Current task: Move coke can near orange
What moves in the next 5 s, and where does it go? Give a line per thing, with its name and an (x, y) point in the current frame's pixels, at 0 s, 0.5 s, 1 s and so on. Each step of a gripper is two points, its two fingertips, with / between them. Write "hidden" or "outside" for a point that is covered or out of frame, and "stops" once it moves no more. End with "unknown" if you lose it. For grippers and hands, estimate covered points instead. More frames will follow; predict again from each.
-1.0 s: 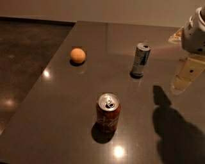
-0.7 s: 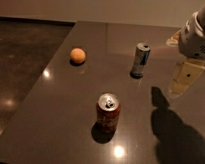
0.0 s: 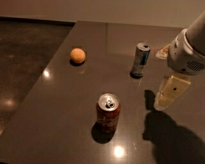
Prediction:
red coke can: (108, 113) (108, 113) (108, 113) (108, 113) (108, 113) (107, 111) (108, 94) (110, 74) (109, 59) (104, 59) (98, 59)
robot gripper: (158, 108)/(157, 56) (143, 116)/(143, 63) (129, 124)/(130, 70) (117, 135)/(117, 79) (110, 134)/(109, 86) (105, 122)/(106, 88) (105, 101)/(108, 75) (106, 78)/(110, 57) (105, 61)/(108, 45) (99, 61)/(103, 46) (92, 60)/(97, 46)

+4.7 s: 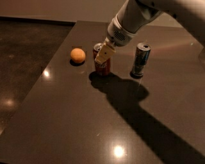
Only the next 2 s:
red coke can: (102, 60) (96, 58) (90, 57) (88, 57) (88, 58)
robot gripper: (97, 61)/(101, 46) (90, 60)/(95, 45) (84, 58)/(89, 45) (82, 59)/(88, 45) (82, 59)/(88, 45)

